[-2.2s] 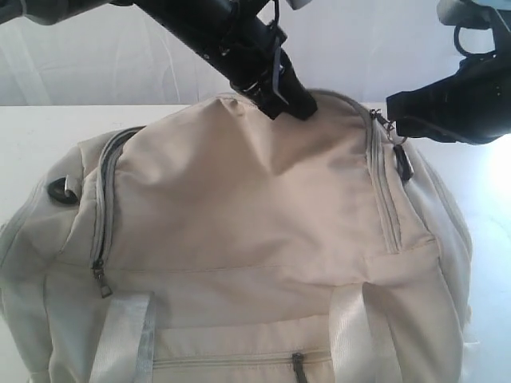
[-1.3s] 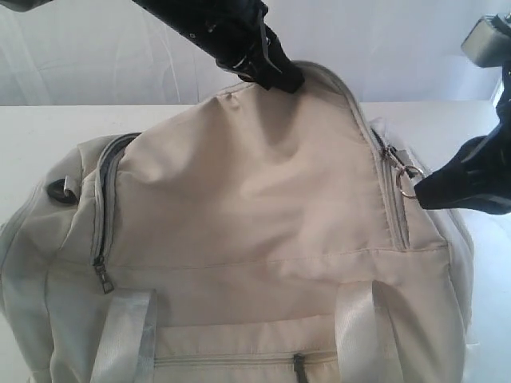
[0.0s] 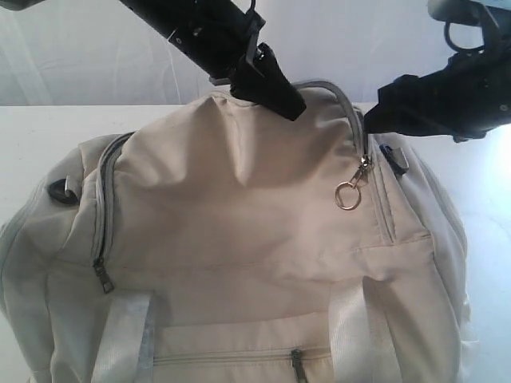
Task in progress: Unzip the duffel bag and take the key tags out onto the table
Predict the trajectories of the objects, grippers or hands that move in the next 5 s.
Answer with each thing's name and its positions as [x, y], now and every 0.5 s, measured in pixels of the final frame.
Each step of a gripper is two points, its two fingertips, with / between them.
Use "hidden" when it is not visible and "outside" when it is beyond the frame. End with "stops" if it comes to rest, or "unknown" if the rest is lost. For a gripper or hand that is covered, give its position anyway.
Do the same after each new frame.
robot's left gripper: [263, 43]/[265, 45] [246, 81]/[249, 82] [235, 111]/[237, 113] [245, 97]/[248, 99] [238, 49]/[241, 51] [230, 23]/[233, 25] [232, 38]/[235, 40] [232, 36]/[235, 39] [231, 37]/[234, 40] [231, 35]/[234, 38] [221, 14]/[224, 17]
robot's right gripper: [364, 127]/[407, 130] [373, 122]/[374, 122] [370, 132]/[371, 132] [360, 96]/[388, 97] [339, 185]/[374, 185] [342, 195]/[377, 199] [336, 216]/[353, 218] [344, 224]/[374, 222] [340, 231]/[370, 233] [354, 237]/[362, 237] [371, 257]/[379, 255]

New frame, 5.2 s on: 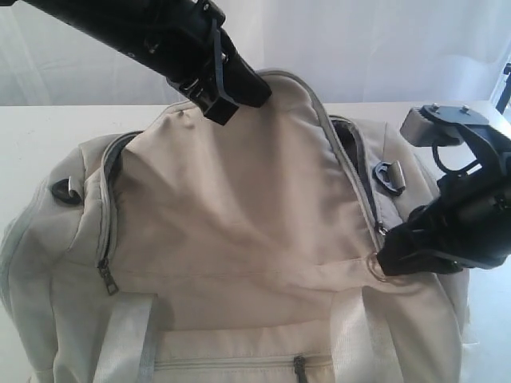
beige duffel bag: [237, 247] [237, 251] [238, 255] stops
robot's left gripper: [215, 12]/[218, 15] [216, 39]/[219, 41] [223, 81]/[225, 83] [260, 331]/[263, 339] [254, 375]/outside [237, 100]/[280, 144] [132, 261]/[164, 294] [139, 284]/[171, 315] [128, 222]/[164, 249] outside/[13, 104] outside/[28, 158]
robot's right gripper: [380, 268]/[387, 266] [388, 283]/[399, 280] [389, 164]/[434, 153] [370, 132]/[414, 126] [361, 155]/[402, 146] [341, 186]/[373, 178] [334, 214]/[364, 205] [384, 352]/[411, 337] [395, 313]/[424, 299] [403, 216]/[435, 202] [404, 219]/[436, 204]

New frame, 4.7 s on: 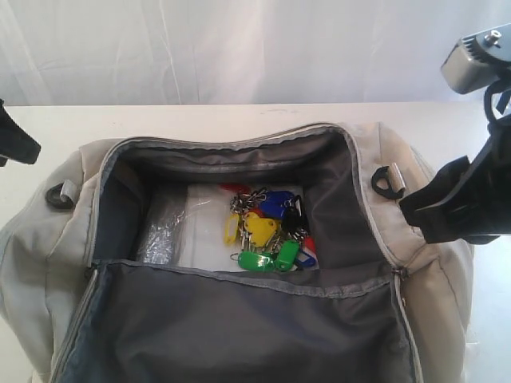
beige duffel bag: [238, 259] [237, 259] [211, 255] [185, 251] [174, 251] stops
bunch of colourful key tags: [269, 231] [269, 231] [239, 224] [209, 217] [196, 214] [196, 214] [196, 214] [198, 214] [197, 215] stops
robot's left gripper: outside [10, 191]/[49, 175] [7, 153]/[16, 147] outside outside/[19, 140] outside outside outside stops
robot's right gripper: [404, 218]/[435, 203] [404, 220]/[436, 205] [404, 215]/[436, 200] [402, 208]/[435, 194] [399, 207]/[431, 194] [358, 145]/[389, 134] [203, 159]/[228, 148] [227, 235]/[260, 214] [145, 199]/[189, 176] [168, 240]/[206, 210] [179, 244]/[205, 224]

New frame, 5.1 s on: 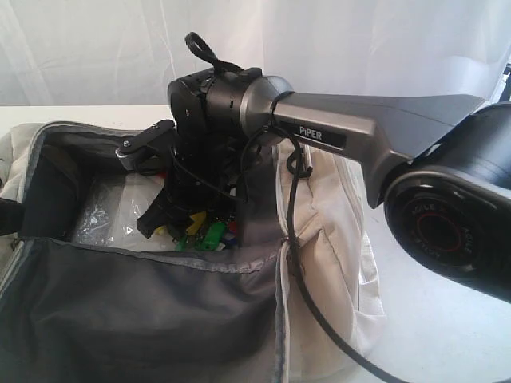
bunch of colourful key tags: [197, 219] [196, 217] [191, 222] [187, 224] [191, 223] [196, 222] [198, 212] [216, 154] [259, 86] [354, 121] [417, 200]
robot's right gripper: [179, 243]/[204, 222] [173, 204]/[201, 183] [122, 221]/[153, 200] [162, 197]/[189, 179] [149, 210]/[181, 177] [170, 252]/[197, 212] [189, 242]/[200, 225] [179, 169]/[192, 152] [229, 71]/[246, 55] [378, 85]/[397, 73] [391, 181]/[408, 175]

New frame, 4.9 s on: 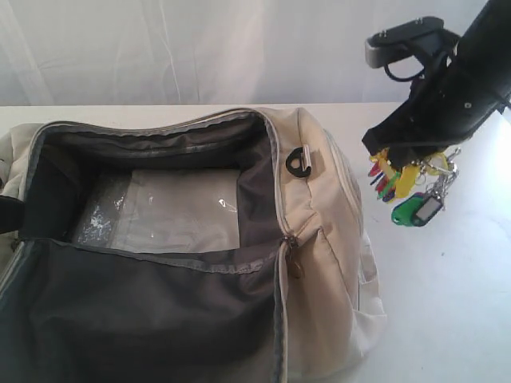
bunch of colourful key tags: [414, 182] [423, 243] [420, 254] [416, 250] stops
robot's right gripper: [393, 164]/[410, 157] [379, 237]/[394, 232] [362, 246]/[389, 240] [410, 177]/[446, 170] [496, 147]/[496, 147] [498, 145]/[498, 145] stops

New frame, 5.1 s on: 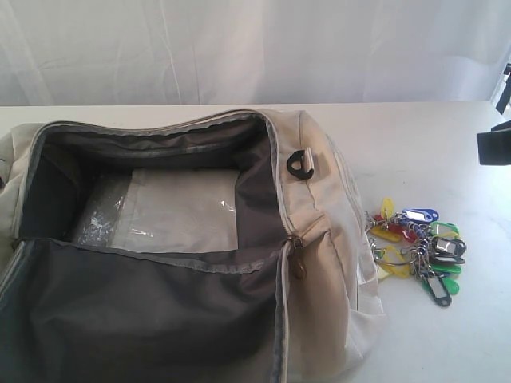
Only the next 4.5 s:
robot's right gripper: [498, 143]/[498, 143] [498, 143]/[498, 143] [498, 143]/[498, 143] outside outside outside outside stops

